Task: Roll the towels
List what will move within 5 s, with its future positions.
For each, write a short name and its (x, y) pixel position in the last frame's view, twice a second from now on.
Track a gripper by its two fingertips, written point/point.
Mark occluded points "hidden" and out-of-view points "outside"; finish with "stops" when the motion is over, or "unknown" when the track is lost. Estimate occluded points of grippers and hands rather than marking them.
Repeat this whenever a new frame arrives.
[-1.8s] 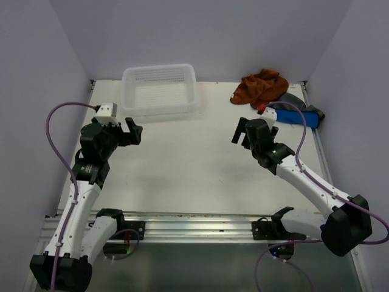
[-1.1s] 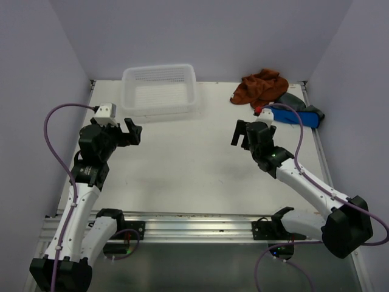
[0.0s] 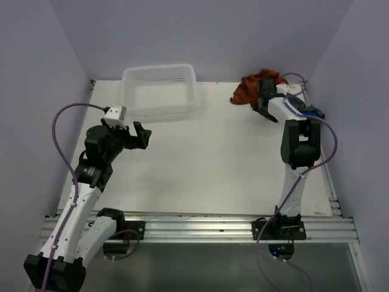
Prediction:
blue and grey towel: (294, 111) (294, 111) (293, 111) (292, 111) (287, 117) (282, 124) (230, 152) (215, 160) stops
robot's left gripper: (130, 128)/(150, 131) (134, 129)/(153, 133) (134, 129)/(153, 132) (134, 129)/(154, 133) (136, 130)/(155, 134) (136, 130)/(155, 134) (135, 131)/(154, 134) (136, 133)/(155, 136) (164, 148)/(177, 147) (179, 148)/(189, 146) (184, 144)/(191, 143)
robot's right gripper: (262, 112)/(275, 119) (269, 116)/(272, 118) (271, 121)/(271, 121) (268, 104)/(278, 110) (272, 114)/(273, 115) (266, 129)/(266, 129) (210, 162)/(210, 162) (198, 162)/(210, 159) (247, 143)/(256, 148) (245, 148)/(250, 153) (240, 147)/(244, 151)

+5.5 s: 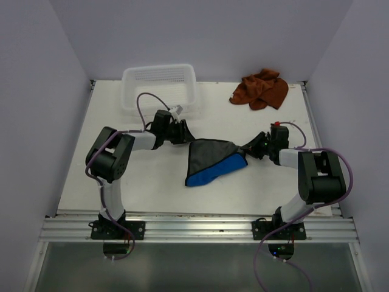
blue and grey towel: (215, 161) (215, 161) (215, 158) (203, 157) (197, 161) (196, 164) (196, 164) (196, 164) (193, 157) (190, 149) (192, 147)
robot's left gripper: (190, 141)/(195, 140) (195, 143)/(195, 143) (189, 144)/(189, 144) (173, 133)/(173, 133) (173, 144)/(173, 144) (171, 150)/(171, 150) (169, 151)/(169, 151) (168, 151)/(168, 151) (163, 149)/(163, 149) (160, 136)/(160, 136) (157, 132)/(157, 132)
robot's right gripper: (241, 148)/(242, 149) (241, 148)/(242, 149) (243, 142)/(244, 143) (236, 143)/(237, 144) (234, 151)/(241, 154) (223, 133)/(230, 137) (210, 132)/(216, 134) (209, 132)/(214, 133) (211, 134)/(211, 134) (218, 107)/(218, 107) (231, 123)/(231, 123)

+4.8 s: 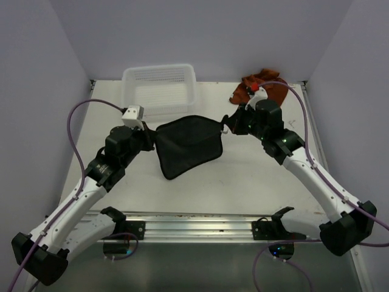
blue and grey towel: (188, 144) (197, 153) (196, 158) (198, 159) (197, 164) (197, 167) (196, 172) stops
robot's left gripper: (157, 132)/(157, 132) (159, 133)/(159, 133) (161, 136)/(161, 136) (168, 137)/(168, 137) (164, 147)/(164, 147) (162, 149)/(162, 149) (163, 159)/(163, 159) (166, 165)/(166, 165) stops
robot's right gripper: (226, 121)/(226, 121) (232, 123)/(232, 123) (229, 129)/(229, 129) (228, 127)/(228, 127) (231, 136)/(231, 136) (236, 143)/(236, 143) (237, 149)/(237, 149) (235, 154)/(236, 154) (230, 175)/(235, 175) (231, 182)/(232, 182) (234, 176)/(234, 176)

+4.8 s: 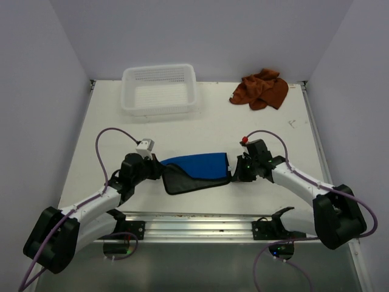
robot's left gripper: (165, 166)/(165, 166) (166, 164)/(166, 164) (168, 171)/(168, 171) (167, 170)/(169, 171) (165, 170)/(169, 171) (166, 172)/(170, 173) (169, 166)/(172, 166) (174, 166)/(174, 166) stops
robot's right gripper: (233, 180)/(233, 180) (237, 176)/(237, 176) (238, 177)/(238, 177) (235, 178)/(235, 178) (236, 179)/(236, 179) (240, 176)/(240, 176) (236, 162)/(243, 162) (204, 161)/(205, 161) (176, 162)/(177, 162) (176, 164)/(178, 164) (194, 153)/(199, 155)

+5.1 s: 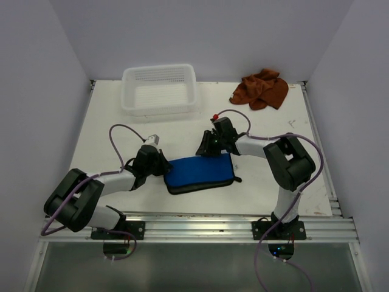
blue and grey towel: (198, 174) (197, 178) (197, 178) (199, 177) (202, 177) (210, 174) (213, 173) stops
robot's left gripper: (172, 166)/(172, 166) (171, 166)/(171, 166) (172, 162)/(172, 162) (173, 159)/(173, 159) (161, 147)/(172, 147) (156, 150)/(166, 149) (171, 174)/(171, 174) (178, 181)/(178, 181) stops
robot's right gripper: (196, 154)/(201, 156) (221, 153)/(227, 155) (231, 168)/(240, 169) (226, 182)/(233, 182) (233, 181)/(233, 181) (245, 166)/(245, 166) (240, 167)/(240, 167) (240, 168)/(242, 167) (246, 171)/(257, 171) (242, 175)/(251, 175) (244, 173)/(251, 173)

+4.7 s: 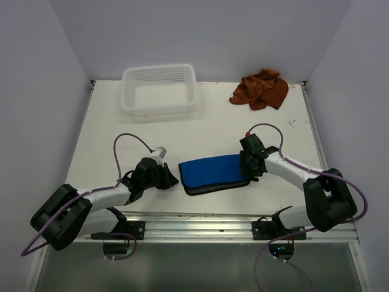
blue and grey towel: (215, 174) (215, 173) (214, 174) (211, 175) (205, 178) (201, 179) stops
robot's left gripper: (178, 181)/(178, 181) (178, 180)/(178, 180) (180, 180)/(180, 180) (182, 180)/(182, 180) (182, 180)/(182, 180) (182, 180)/(182, 180) (182, 180)/(182, 180) (182, 181)/(182, 181) (180, 182)/(180, 182) (177, 153)/(177, 153) (190, 166)/(190, 166)
robot's right gripper: (242, 174)/(251, 175) (245, 173)/(249, 173) (246, 174)/(246, 174) (239, 169)/(239, 169) (215, 174)/(215, 174) (199, 179)/(199, 179) (192, 180)/(192, 180) (188, 183)/(190, 182) (191, 167)/(196, 165) (213, 166)/(214, 166) (208, 166)/(209, 166)

